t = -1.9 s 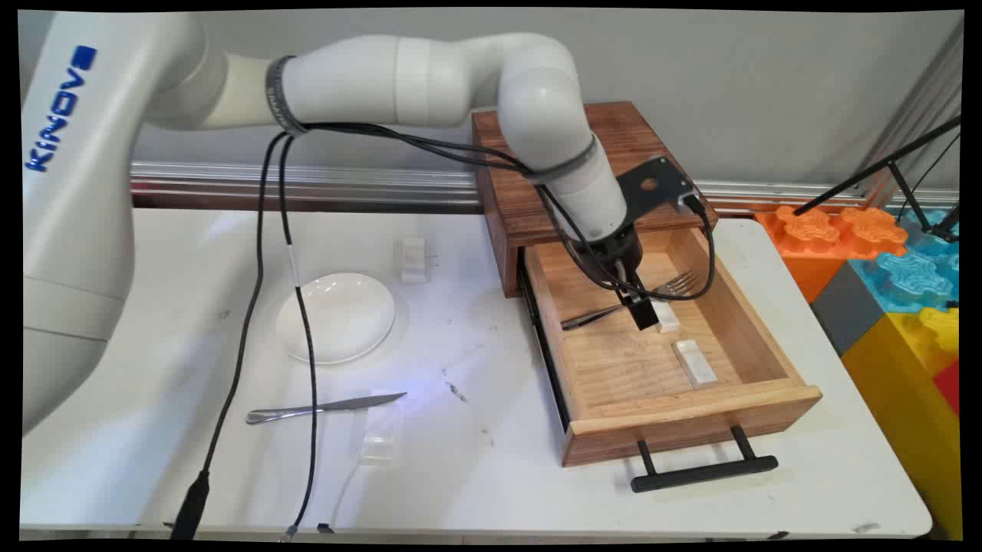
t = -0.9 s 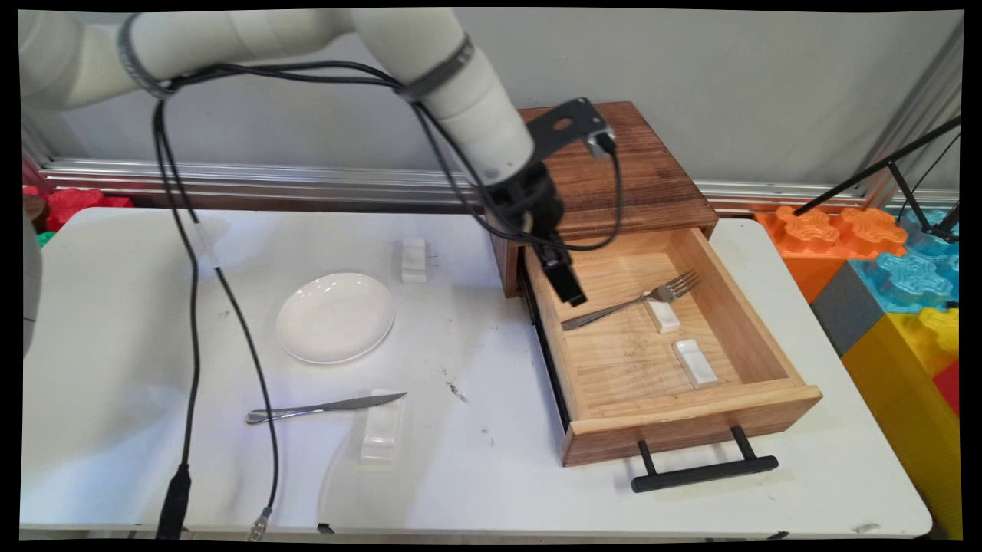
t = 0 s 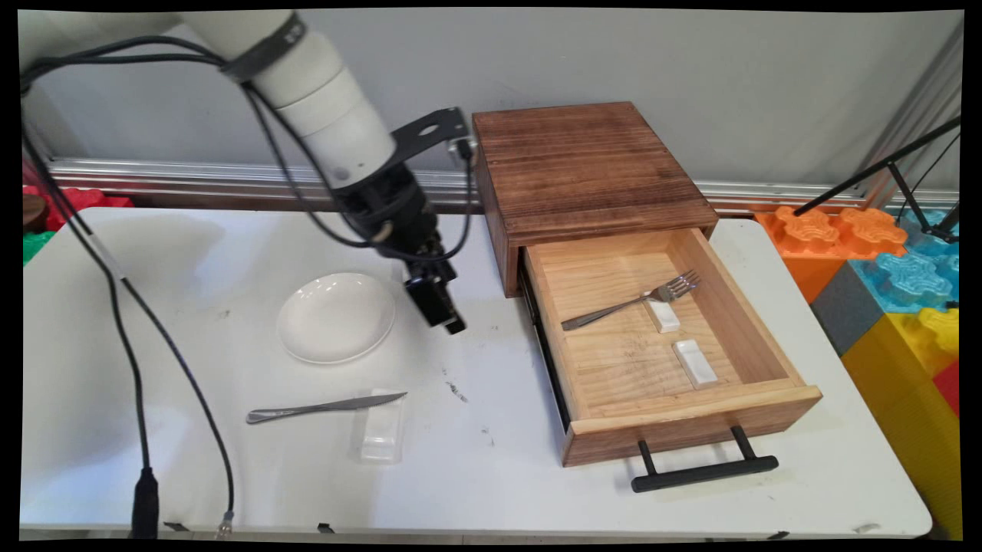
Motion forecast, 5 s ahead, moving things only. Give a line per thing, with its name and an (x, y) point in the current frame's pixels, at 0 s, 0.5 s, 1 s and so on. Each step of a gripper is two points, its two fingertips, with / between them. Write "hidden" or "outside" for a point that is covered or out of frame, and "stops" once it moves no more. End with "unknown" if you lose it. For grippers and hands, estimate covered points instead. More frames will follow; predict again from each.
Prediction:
black robot gripper: (457, 328)/(448, 274) (387, 357)/(386, 300) (338, 385)/(350, 327) (323, 404)/(340, 345) (320, 412)/(337, 352) (315, 419)/(330, 358) (310, 425)/(325, 364) (307, 429)/(322, 367) (306, 431)/(319, 371) (309, 424)/(319, 380) (313, 416)/(319, 390)

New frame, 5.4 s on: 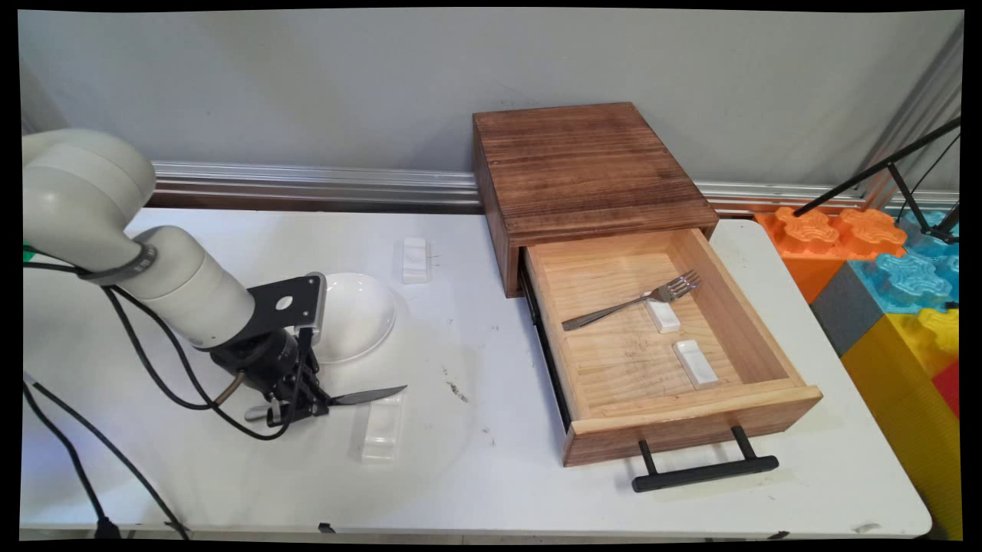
silver table knife: (327, 402) (337, 376) (347, 351) (376, 327) (432, 307) (500, 295) (563, 292) (614, 293) (645, 295) (661, 301) (667, 308)
black robot gripper: (316, 409)/(319, 397) (328, 384)/(330, 372) (339, 360)/(341, 347) (369, 337)/(369, 324) (426, 317)/(425, 305) (493, 305)/(491, 293) (556, 302)/(554, 290) (609, 303)/(606, 291) (647, 306)/(643, 293) (667, 312)/(663, 298) (674, 319)/(669, 305)

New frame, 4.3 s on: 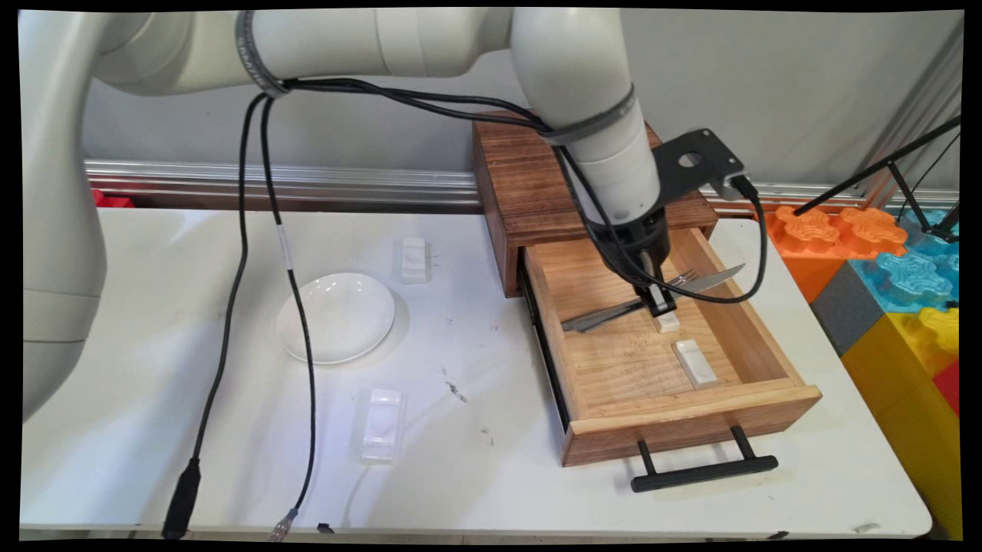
silver table knife: (658, 297) (664, 305) (670, 312) (666, 320) (661, 328) (656, 334) (650, 340) (649, 345) (651, 350) stops
black robot gripper: (664, 308)/(660, 294) (671, 315)/(666, 302) (677, 323)/(673, 309) (673, 331)/(669, 317) (668, 339)/(663, 325) (662, 345)/(658, 332) (657, 352)/(653, 338) (656, 357)/(651, 343) (657, 362)/(653, 348) (657, 366)/(652, 353) (657, 375)/(648, 347)

